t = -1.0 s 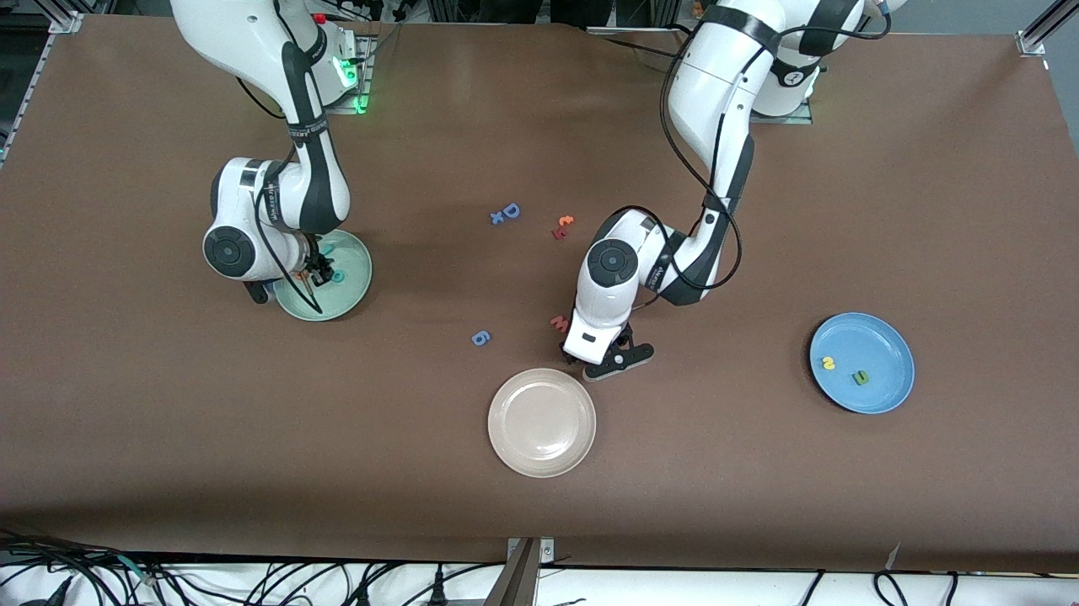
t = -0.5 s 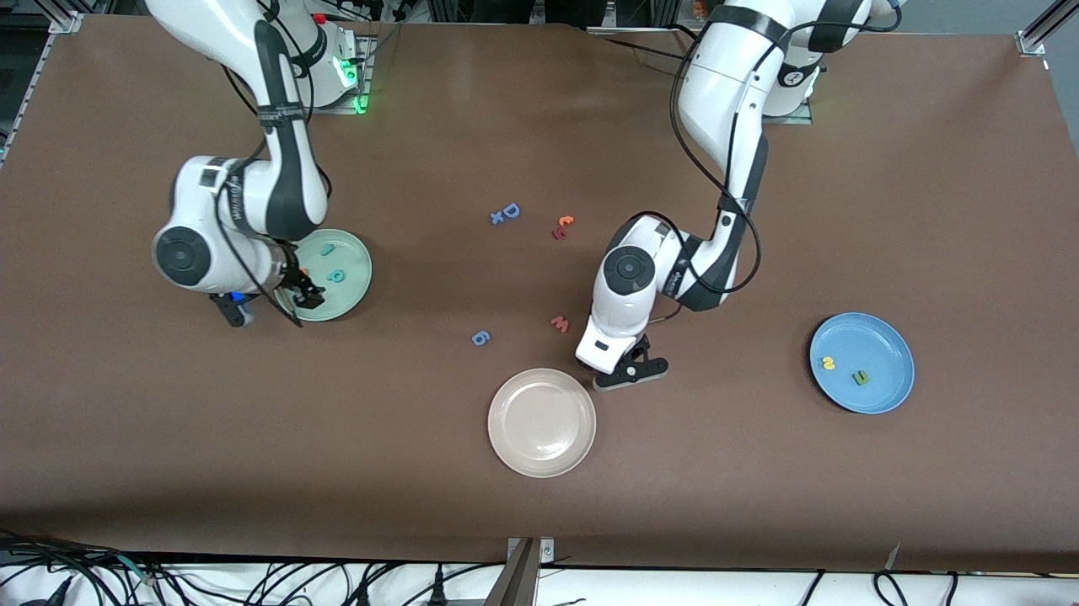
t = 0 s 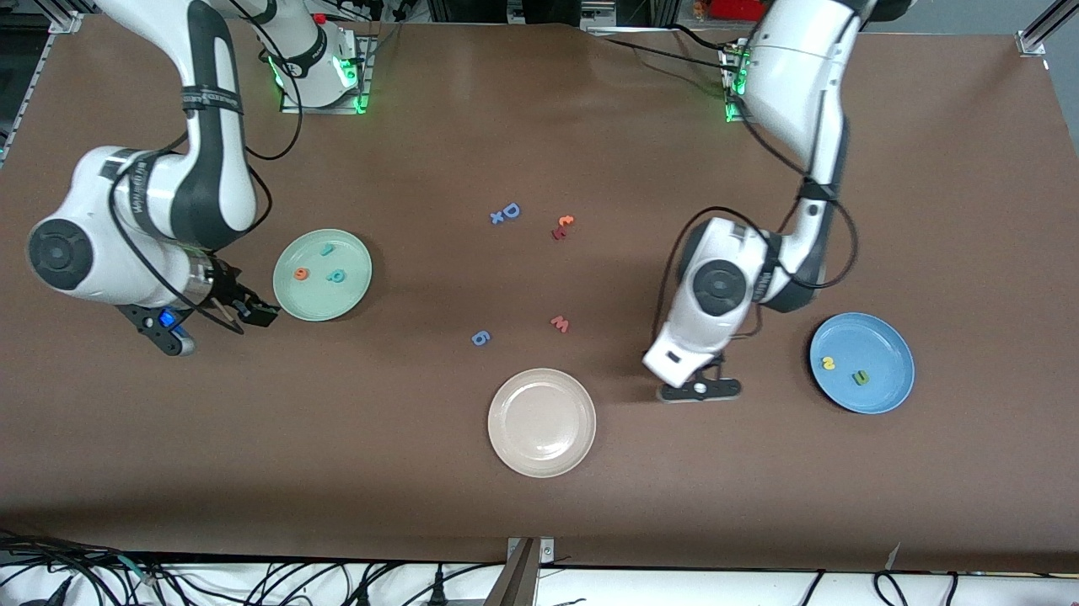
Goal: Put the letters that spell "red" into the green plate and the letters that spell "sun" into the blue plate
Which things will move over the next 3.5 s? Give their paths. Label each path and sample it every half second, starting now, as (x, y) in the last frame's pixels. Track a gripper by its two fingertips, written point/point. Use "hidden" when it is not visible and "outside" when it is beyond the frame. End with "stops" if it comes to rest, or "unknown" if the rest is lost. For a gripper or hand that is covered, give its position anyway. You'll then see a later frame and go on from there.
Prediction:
robot's left gripper: (671, 372)/(684, 371) (804, 356)/(817, 359) (853, 338)/(865, 344) (840, 332)/(877, 351) (853, 312)/(907, 336) (869, 245)/(930, 265) (855, 222)/(916, 242) (860, 223)/(921, 242)
robot's right gripper: (238, 275)/(274, 309) (225, 268)/(271, 288) (183, 249)/(241, 256) (177, 249)/(239, 248) (109, 231)/(175, 232) (96, 225)/(163, 223) (84, 213)/(152, 211) (89, 209)/(156, 207)

